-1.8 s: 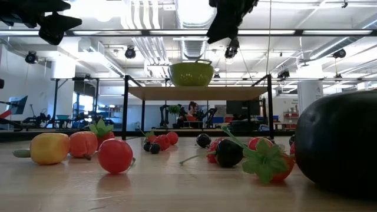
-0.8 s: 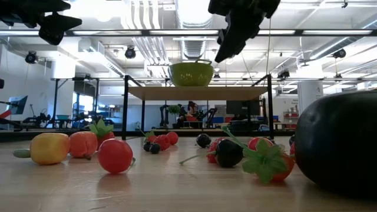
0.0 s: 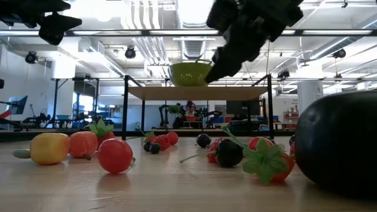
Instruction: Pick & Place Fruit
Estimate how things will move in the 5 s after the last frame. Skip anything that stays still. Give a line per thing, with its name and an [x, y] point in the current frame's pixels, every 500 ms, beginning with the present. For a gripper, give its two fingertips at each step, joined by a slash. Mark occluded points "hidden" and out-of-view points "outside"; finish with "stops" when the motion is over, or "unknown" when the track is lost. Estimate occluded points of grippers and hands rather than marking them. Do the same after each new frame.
dark blackberry: [203, 140] [203, 140] [203, 140] [203, 140] [203, 140] [206, 140] [201, 101] [196, 52] [199, 45] [205, 56] [206, 57]
robot's right gripper: [210, 76]/[206, 82] [209, 110]/[205, 115] [200, 131]/[198, 132] [201, 141]/[201, 139] [199, 152]/[199, 149] [201, 150]/[201, 149] [197, 111]/[196, 111] [187, 41]/[188, 43] [192, 49]/[193, 50] [201, 59]/[203, 60] [201, 62]/[203, 63]

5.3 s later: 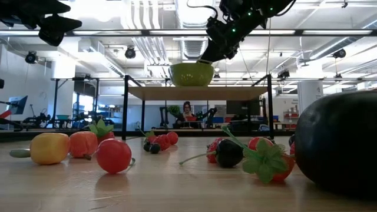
robot's right gripper: [200, 62]/[203, 64] [197, 50]/[201, 53] [197, 43]/[199, 46] [213, 44]/[213, 47] [247, 53]/[246, 54] [280, 62]/[276, 65] [301, 84]/[288, 89] [302, 110]/[287, 113] [301, 123]/[287, 123] [300, 141]/[285, 138] [301, 147]/[288, 143]

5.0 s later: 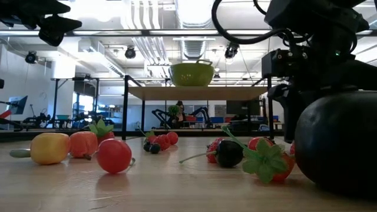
round dark berry: hidden hidden hidden hidden hidden hidden hidden [238, 94] [205, 61] [211, 74] hidden
robot's right gripper: [301, 147]/[288, 143] [296, 145]/[293, 144] [286, 135]/[283, 134] [303, 139]/[295, 137] [313, 147]/[302, 143] [311, 147]/[304, 144] [300, 140]/[293, 138] [232, 92]/[229, 91] [202, 58]/[202, 59] [200, 47]/[201, 47] [223, 53]/[223, 53]

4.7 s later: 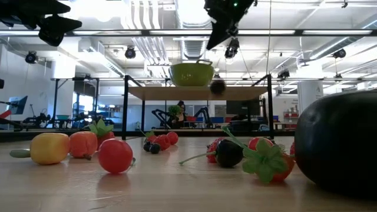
dark cherry with stem: [229, 153] [236, 157] [235, 156] stops
robot's right gripper: [208, 49]/[208, 49] [232, 50]/[232, 50] [241, 27]/[241, 27] [237, 47]/[232, 49] [241, 107]/[230, 106] [230, 138]/[223, 133] [229, 146]/[225, 142] [226, 152]/[224, 149] [216, 150]/[214, 146] [214, 149]/[212, 146] [214, 147]/[213, 146]

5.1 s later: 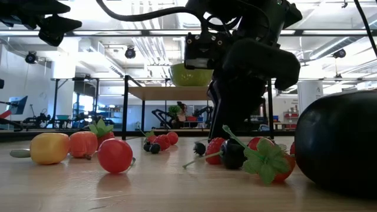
round dark berry: hidden [240, 143] [214, 102] [194, 53] [188, 35] [196, 45] [199, 59] hidden hidden hidden hidden
robot's right gripper: [214, 147]/[213, 146] [216, 149]/[216, 149] [193, 102]/[193, 102] [179, 50]/[179, 50] [177, 32]/[177, 32] [188, 42]/[188, 43] [191, 57]/[191, 57] [193, 59]/[193, 59] [192, 58]/[195, 60] [180, 20]/[184, 29] [202, 16]/[204, 23]

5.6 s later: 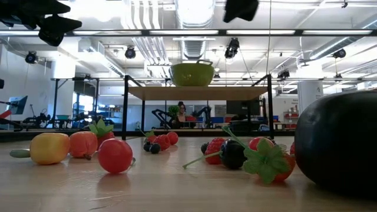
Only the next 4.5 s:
red and yellow fruit: hidden hidden hidden hidden hidden hidden hidden hidden [274, 70] [223, 22]
robot's right gripper: [227, 11]/[226, 21] [302, 13]/[293, 29] [349, 66]/[337, 77] [366, 121]/[348, 123] [351, 151]/[341, 147] [347, 158]/[340, 155] [343, 155]/[338, 153] [348, 151]/[342, 151] [271, 70]/[267, 79] [193, 10]/[194, 20]

